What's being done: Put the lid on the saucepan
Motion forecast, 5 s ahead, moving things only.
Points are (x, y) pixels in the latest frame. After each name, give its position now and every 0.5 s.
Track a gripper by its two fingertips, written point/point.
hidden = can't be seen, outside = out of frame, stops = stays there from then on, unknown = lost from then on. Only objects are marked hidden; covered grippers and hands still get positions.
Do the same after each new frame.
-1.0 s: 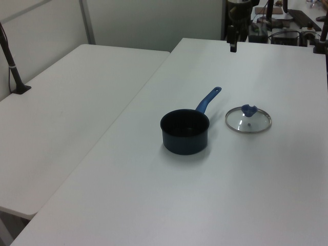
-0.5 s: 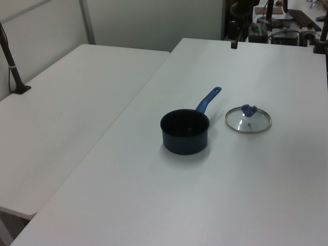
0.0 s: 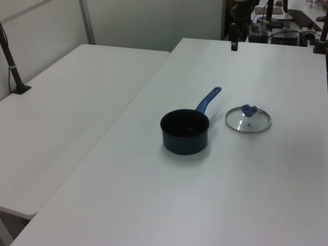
glass lid with blue knob: (249, 119) (249, 119) (249, 119) (249, 119) (247, 113) (235, 91) (213, 94) (197, 111) (187, 119) (185, 120) (184, 121)
gripper: (243, 39)/(234, 50) (245, 66)/(240, 79) (254, 102)/(252, 115) (251, 107)/(248, 119) (249, 104)/(247, 113) (241, 67)/(237, 75) (213, 87)/(207, 95) (199, 104)/(191, 113) (190, 109)/(181, 117) (189, 109)/(180, 117) (189, 111)/(179, 119)

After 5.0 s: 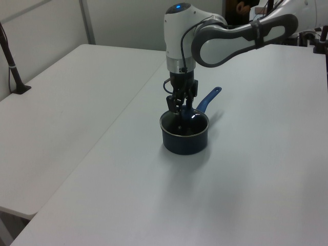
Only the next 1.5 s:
gripper: (189, 111)/(179, 119) (189, 106)/(175, 118) (204, 66)/(192, 77) (247, 41)/(240, 51)

